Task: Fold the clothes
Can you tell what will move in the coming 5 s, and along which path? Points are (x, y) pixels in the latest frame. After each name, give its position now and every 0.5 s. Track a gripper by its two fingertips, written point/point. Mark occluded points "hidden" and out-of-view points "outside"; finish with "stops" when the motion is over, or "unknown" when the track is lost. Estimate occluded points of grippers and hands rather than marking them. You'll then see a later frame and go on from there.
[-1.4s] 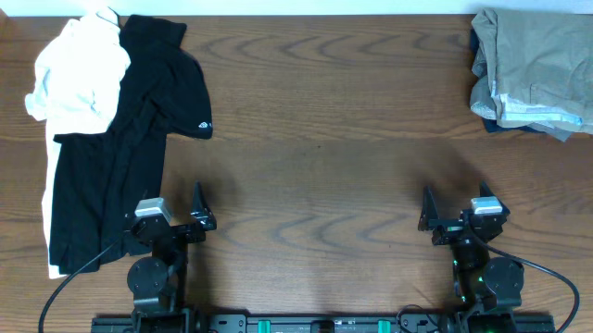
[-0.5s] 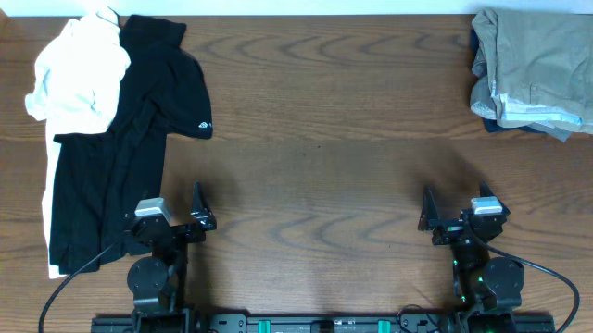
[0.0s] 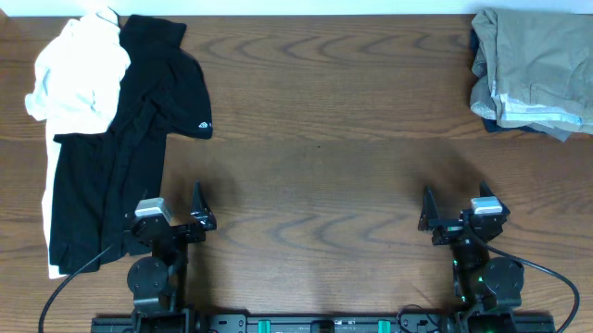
robot's left gripper: (153, 191)/(199, 184) (153, 191)/(199, 184) (153, 191)/(199, 184) (153, 191)/(199, 184) (153, 191)/(199, 184) (154, 192)/(200, 185) (154, 189)/(200, 180) (146, 154)/(193, 143) (155, 131)/(201, 120) (161, 128)/(204, 118) (79, 110)/(119, 88)
robot's right gripper: (427, 187)/(478, 182) (427, 187)/(478, 182) (427, 187)/(478, 182) (427, 186)/(479, 182) (429, 184)/(482, 180) (434, 181)/(487, 179) (438, 175)/(492, 173) (433, 114)/(489, 107) (391, 83)/(435, 74) (381, 88)/(421, 78) (379, 99)/(418, 88)

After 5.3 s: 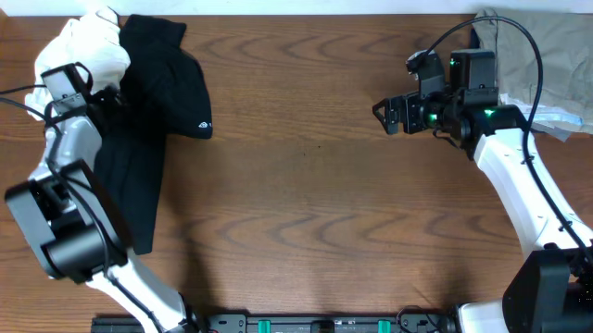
white t-shirt: (77, 93) (77, 93) (76, 91) (74, 90) (73, 88) (60, 106) (105, 120) (168, 132) (216, 139) (259, 146) (266, 146)
black garment with white logo: (128, 141) (128, 141) (128, 140) (128, 140) (129, 140) (139, 135) stops
robot's left gripper: (79, 124)/(115, 102) (71, 115)/(99, 97) (79, 116)/(102, 102) (87, 110)/(95, 105) (74, 91)/(74, 91) outside outside outside (389, 39)/(390, 40) (406, 67)/(435, 77) (249, 99)/(291, 89)
robot's right gripper: (374, 109)/(412, 99) (369, 111)/(407, 99) (369, 109)/(408, 97) (369, 109)/(408, 97) (369, 109)/(408, 97) (369, 110)/(408, 98) (369, 106)/(408, 94) (404, 92)/(447, 86) (445, 94)/(488, 97) (467, 92)/(509, 99) (423, 104)/(462, 106)

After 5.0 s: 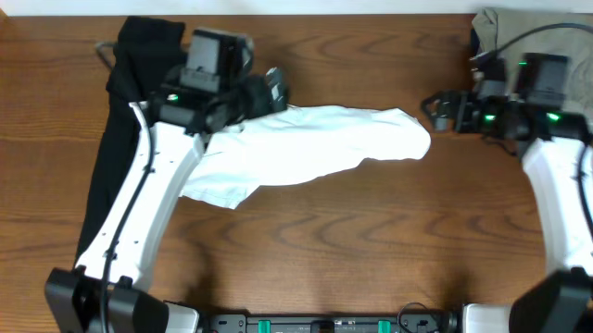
robot's left gripper: (243, 108)/(285, 96) (225, 191)/(265, 186) (228, 202)/(258, 199) (241, 195)/(248, 194) (234, 177)/(235, 177) (217, 177)/(218, 177) (217, 177)/(218, 177) (218, 176)/(219, 176) (217, 172)/(218, 172) (214, 168)/(215, 168) (219, 165)/(220, 164)
robot's right gripper: (418, 106)/(457, 108) (402, 119)/(440, 121) (402, 119)/(440, 120) (402, 119)/(440, 120) (402, 126)/(440, 128) (406, 132)/(441, 135) (404, 146)/(427, 149) (415, 153)/(437, 157) (416, 156)/(422, 157) (410, 152)/(433, 156) (417, 151)/(418, 151)

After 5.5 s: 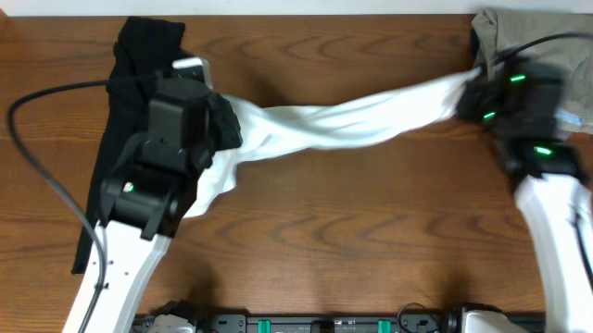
white t-shirt: (292, 128) (336, 123) (353, 114) (344, 63) (365, 47) (359, 85) (348, 51) (340, 28) (316, 40) (330, 34) (355, 24)
robot's left gripper: (219, 102)/(221, 102) (173, 103)/(175, 102) (207, 35)/(209, 35) outside (204, 34)/(205, 34) (203, 77)/(204, 77) outside outside outside outside outside
robot's right gripper: (471, 79)/(471, 79) (576, 45)/(576, 45) (542, 10)/(542, 10) outside (520, 3)/(520, 3) (502, 45)/(502, 45) outside outside outside outside outside

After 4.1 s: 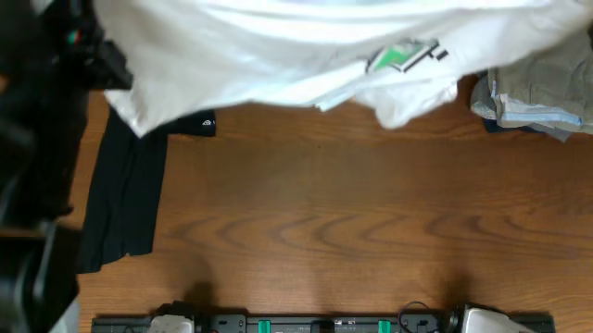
white t-shirt: (310, 42) (335, 32) (360, 22) (375, 23) (352, 68) (333, 109) (329, 135) (329, 147) (327, 137) (325, 130) (323, 128)
robot's left gripper: outside outside outside (190, 30)/(191, 30) (195, 115)/(197, 115) (199, 158)/(200, 158) (204, 218)/(205, 218) (210, 222)/(211, 221) (214, 180)/(214, 180) (208, 159)/(209, 159) (206, 153)/(206, 152)
robot's right gripper: outside outside outside (506, 0)/(506, 0) (482, 75)/(482, 75) (489, 118)/(489, 118) (465, 196)/(465, 196) (461, 198)/(461, 198) (454, 156)/(454, 156) (449, 133)/(449, 133) (439, 125)/(439, 125)

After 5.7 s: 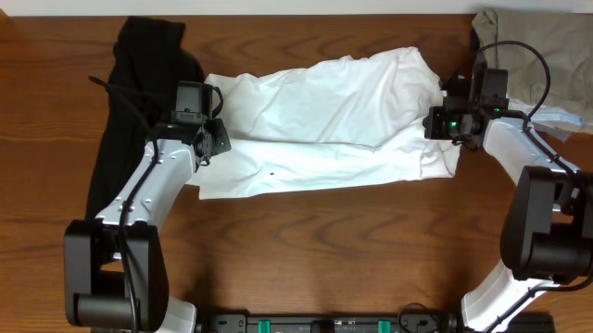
robot's left gripper: (209, 139)/(210, 139) (192, 163)/(219, 155) (194, 79)/(223, 74) (197, 68)/(223, 64) (205, 74)/(222, 71) (213, 74)/(214, 74) (203, 79)/(204, 79) (204, 75)/(205, 75) (211, 79)/(212, 79) stops
robot's right gripper: (425, 122)/(425, 122) (412, 121)/(435, 123) (405, 73)/(434, 66) (405, 78)/(431, 72) (406, 77)/(429, 71) (408, 70)/(428, 65) (411, 35)/(439, 27) (397, 51)/(421, 47) (392, 54)/(412, 51) (394, 54)/(412, 53) (399, 58)/(399, 58)

